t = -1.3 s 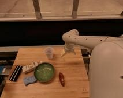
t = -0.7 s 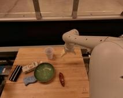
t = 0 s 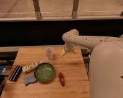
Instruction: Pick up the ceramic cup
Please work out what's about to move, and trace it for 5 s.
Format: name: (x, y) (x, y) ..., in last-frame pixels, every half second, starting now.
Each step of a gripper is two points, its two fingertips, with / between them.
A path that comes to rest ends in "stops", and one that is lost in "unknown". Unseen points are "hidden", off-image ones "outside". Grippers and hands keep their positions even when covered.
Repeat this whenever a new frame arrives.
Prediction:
robot's right gripper: (62, 57)/(73, 54) (62, 57)/(73, 54) (62, 56)/(73, 54) (57, 52)/(68, 49) (53, 50)/(64, 47) (49, 51)/(60, 47) (49, 51)/(60, 47) (49, 51)/(59, 47) (49, 52)/(59, 49) (51, 54)/(57, 52) (53, 54)/(54, 53)

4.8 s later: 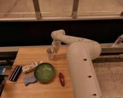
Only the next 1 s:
translucent plastic cup: (51, 54) (50, 53) (51, 47)
robot's right gripper: (52, 54)/(56, 53) (53, 52)/(53, 52) (54, 47)/(54, 47)

